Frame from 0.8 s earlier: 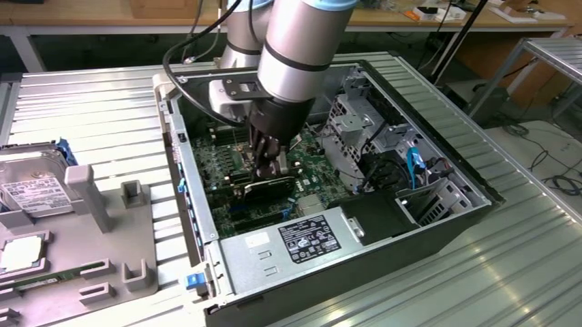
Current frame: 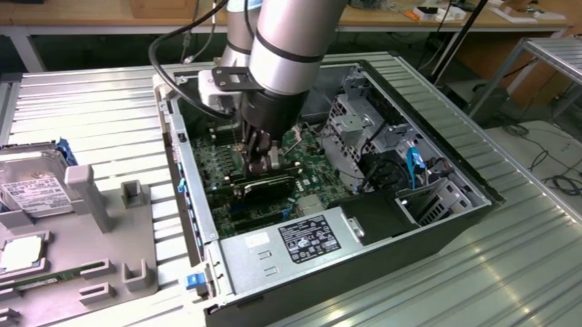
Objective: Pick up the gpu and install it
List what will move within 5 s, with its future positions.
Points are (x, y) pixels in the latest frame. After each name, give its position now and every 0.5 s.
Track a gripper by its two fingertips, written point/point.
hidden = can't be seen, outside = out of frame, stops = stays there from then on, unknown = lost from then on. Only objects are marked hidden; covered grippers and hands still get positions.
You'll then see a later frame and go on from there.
gripper: (289, 182)/(289, 182) (280, 179)/(280, 180) (270, 179)/(270, 180) (259, 180)/(259, 180) (251, 180)/(251, 181) stops

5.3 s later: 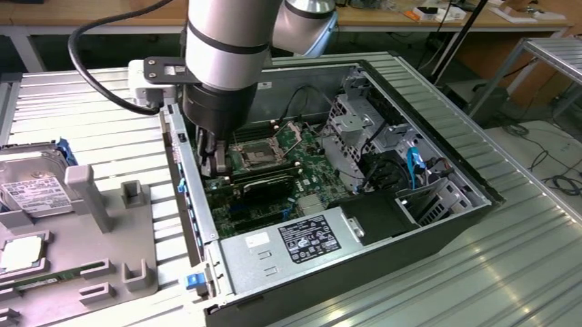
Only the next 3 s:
gripper: (246, 180)/(246, 180) (249, 177)/(250, 177) (255, 177)/(255, 177) (261, 178)/(261, 178) (266, 178)/(266, 178) (273, 178)/(273, 178) (281, 177)/(281, 177)

